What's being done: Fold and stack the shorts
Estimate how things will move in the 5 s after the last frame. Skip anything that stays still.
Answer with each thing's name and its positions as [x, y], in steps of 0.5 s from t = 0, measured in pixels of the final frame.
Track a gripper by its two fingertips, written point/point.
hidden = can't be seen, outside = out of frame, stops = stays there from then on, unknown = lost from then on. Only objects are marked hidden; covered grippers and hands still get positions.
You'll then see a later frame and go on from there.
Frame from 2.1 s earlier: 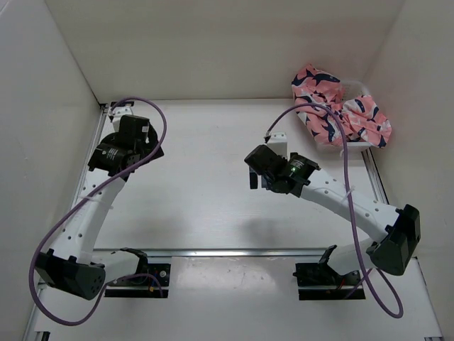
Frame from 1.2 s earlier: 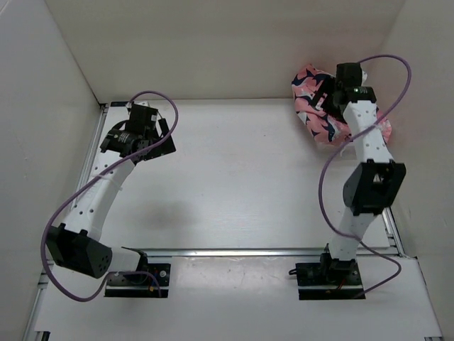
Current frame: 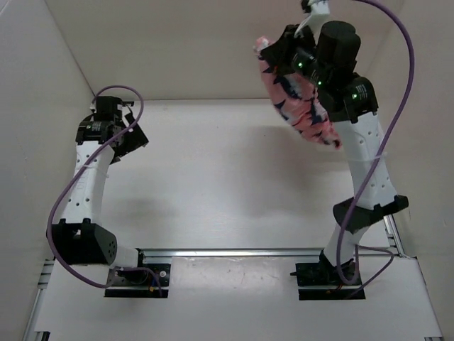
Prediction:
pink shark-print shorts: [301, 96] [241, 182] [240, 183] [239, 181] [230, 170] [227, 166] [227, 166] [226, 163] [216, 139] [223, 146] [220, 158]
robot's left gripper: [121, 158]/[144, 145] [119, 164]/[140, 149] [158, 192]/[179, 183] [182, 197]/[182, 197] [170, 154]/[172, 153] [168, 176]/[180, 170] [194, 220]/[215, 213] [206, 216]/[207, 216] [180, 140]/[181, 140] [148, 199]/[167, 188] [162, 221]/[180, 205]
robot's right gripper: [264, 51]/[264, 51] [212, 196]/[229, 184] [250, 199]/[272, 205] [270, 212]/[286, 225] [275, 213]/[281, 218] [275, 203]/[285, 209] [282, 194]/[294, 204] [289, 178]/[298, 186] [288, 136]/[288, 136] [275, 197]/[287, 201] [290, 195]/[300, 202]

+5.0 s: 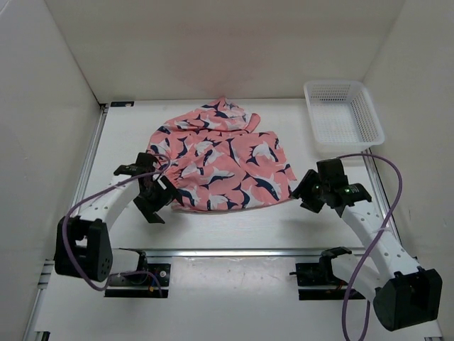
pink shark-print shorts: [220, 159] [220, 159] [220, 154] [220, 138] [229, 140] [263, 168] [242, 182] [224, 165] [219, 164] [218, 173] [217, 179]
robot's left gripper: [164, 221]/[182, 205] [179, 211]/[180, 210] [178, 203]/[178, 203] [166, 149]/[166, 148] [151, 121]/[151, 121] [155, 129]/[156, 129] [175, 138]/[175, 138] [167, 120]/[168, 120] [166, 121]/[166, 121] [153, 149]/[154, 149] [138, 182]/[154, 167]
robot's right gripper: [290, 196]/[301, 203] [289, 203]/[297, 213] [282, 199]/[284, 201] [292, 142]/[292, 142] [349, 99]/[349, 99] [380, 72]/[380, 72] [280, 96]/[280, 96] [265, 89]/[265, 89] [246, 141]/[246, 141] [238, 208]/[238, 208] [239, 224]/[261, 217]

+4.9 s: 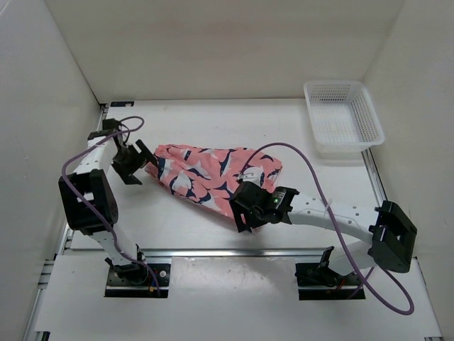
pink shark-print shorts: [217, 179] [217, 180] [217, 181] [213, 175] [213, 175] [204, 176] [200, 174] [209, 174] [218, 175] [226, 175] [226, 173]
robot's left gripper: [142, 182]/[158, 167] [137, 180]/[154, 167] [150, 176]/[151, 175] [136, 192]/[153, 178] [140, 192]/[152, 182] [137, 179]/[138, 178] [145, 152]/[147, 151] [184, 151]/[186, 150] [197, 146]/[199, 146] [201, 148]/[202, 148] [220, 160]/[222, 160]
robot's right gripper: [239, 225]/[258, 218] [257, 201]/[276, 210] [253, 214]/[260, 218] [256, 187]/[272, 193] [258, 180]/[278, 186] [266, 183]/[276, 185] [244, 185]/[244, 185] [240, 185]/[240, 185] [251, 180]/[268, 185] [258, 182]/[260, 183] [258, 180]/[258, 180]

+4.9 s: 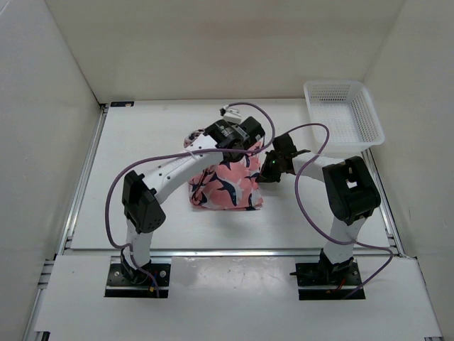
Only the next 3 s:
pink shark-print shorts: [225, 173] [229, 174] [229, 173] [228, 172] [228, 172] [232, 170] [236, 170]
robot's left gripper: [211, 155]/[213, 155] [235, 165]/[236, 165] [238, 160]/[260, 168] [204, 141]/[228, 141] [202, 157]/[205, 156] [209, 163]/[210, 162] [193, 143]/[215, 140]
robot's right gripper: [257, 180]/[257, 180] [258, 179]/[258, 179] [258, 179]/[258, 179] [259, 176]/[271, 180] [242, 154]/[242, 154] [245, 160]/[245, 160] [251, 130]/[273, 135]

